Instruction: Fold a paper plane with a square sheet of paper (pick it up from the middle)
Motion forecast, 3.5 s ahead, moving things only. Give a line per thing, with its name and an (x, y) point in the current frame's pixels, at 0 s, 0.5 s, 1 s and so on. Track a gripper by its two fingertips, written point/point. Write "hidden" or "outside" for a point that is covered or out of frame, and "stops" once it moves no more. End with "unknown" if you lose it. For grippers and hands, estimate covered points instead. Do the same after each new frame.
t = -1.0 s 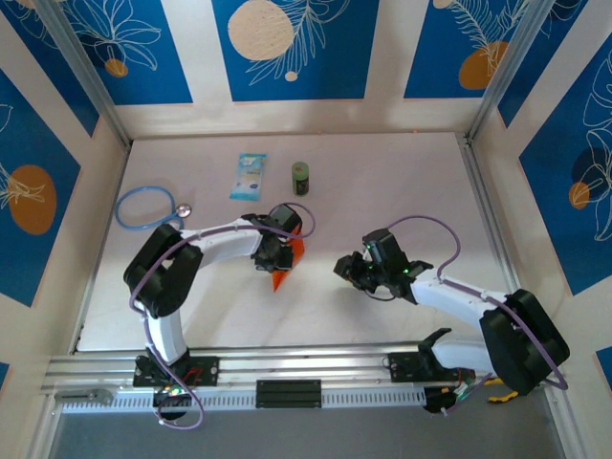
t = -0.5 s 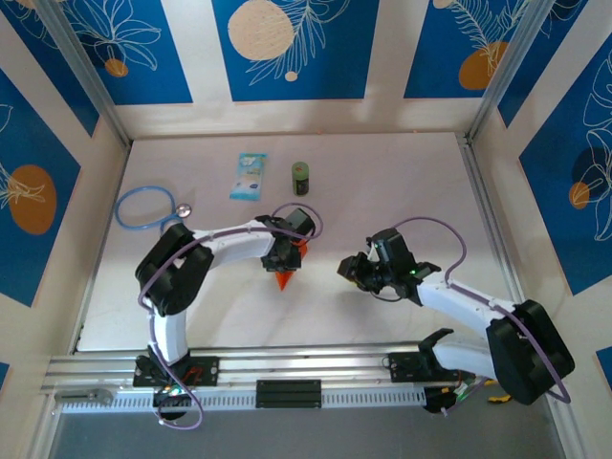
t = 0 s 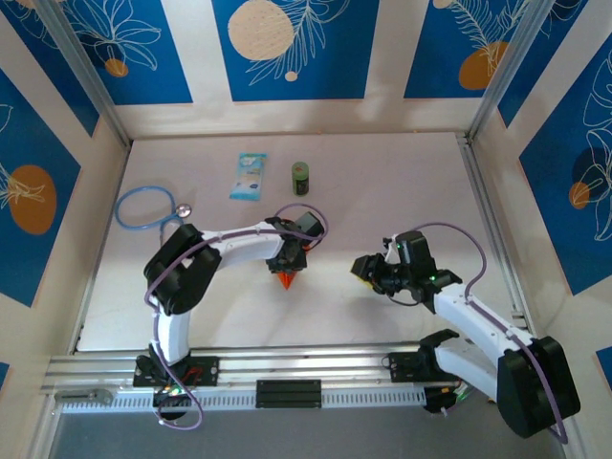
robot's left gripper: (280, 267)/(292, 266) (281, 266)/(293, 265) (284, 262)/(298, 261) (279, 247)/(295, 245) (207, 234)/(243, 227) (170, 225)/(205, 222) (178, 215)/(211, 217) (177, 222)/(210, 222)
robot's right gripper: (352, 270)/(359, 276) (352, 270)/(360, 276) (355, 270)/(363, 277) (361, 261)/(369, 268) (380, 225)/(397, 229) (382, 223)/(412, 223) (386, 213)/(417, 212) (389, 211)/(421, 212)

